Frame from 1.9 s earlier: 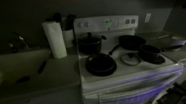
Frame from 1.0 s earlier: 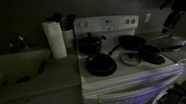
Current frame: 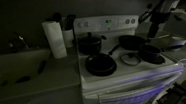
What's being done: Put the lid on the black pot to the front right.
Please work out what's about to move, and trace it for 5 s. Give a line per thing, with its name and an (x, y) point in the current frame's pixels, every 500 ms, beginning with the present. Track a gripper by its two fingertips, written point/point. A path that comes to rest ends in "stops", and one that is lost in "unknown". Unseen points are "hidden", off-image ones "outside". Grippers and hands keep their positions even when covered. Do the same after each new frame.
gripper: (148, 36)/(148, 42) (137, 45)/(137, 51) (136, 49)/(136, 55) (133, 49)/(133, 56) (130, 51)/(130, 58) (130, 54)/(130, 60) (130, 54)/(131, 60) (131, 54)/(133, 60) (130, 53)/(132, 59) (130, 55)/(131, 58) (131, 55)/(132, 58)

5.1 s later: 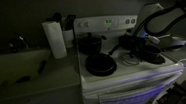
glass lid with black knob: (132, 59) (130, 51) (131, 46) (142, 45) (153, 46) (154, 44) (155, 44) (154, 43) (153, 43) (153, 46) (152, 48)
gripper: (130, 55)/(131, 58) (129, 48)/(130, 51) (128, 42)/(129, 44) (140, 40)/(140, 43) (154, 41)/(153, 43) (156, 39)/(153, 42) (156, 40)/(153, 42) (154, 38)/(150, 40) (154, 39)/(151, 40) (154, 43)/(151, 44) (153, 45)/(150, 46)

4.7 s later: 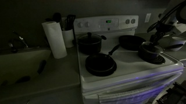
gripper: (154, 44)/(151, 45) (153, 45)/(150, 46) (153, 44)/(151, 46) (154, 42)/(152, 44) (152, 42)/(150, 44) (149, 43)/(147, 44) (150, 44)/(147, 45) (152, 46)/(150, 47) (153, 45)/(150, 47) (154, 45)/(150, 47) (155, 43)/(150, 47)

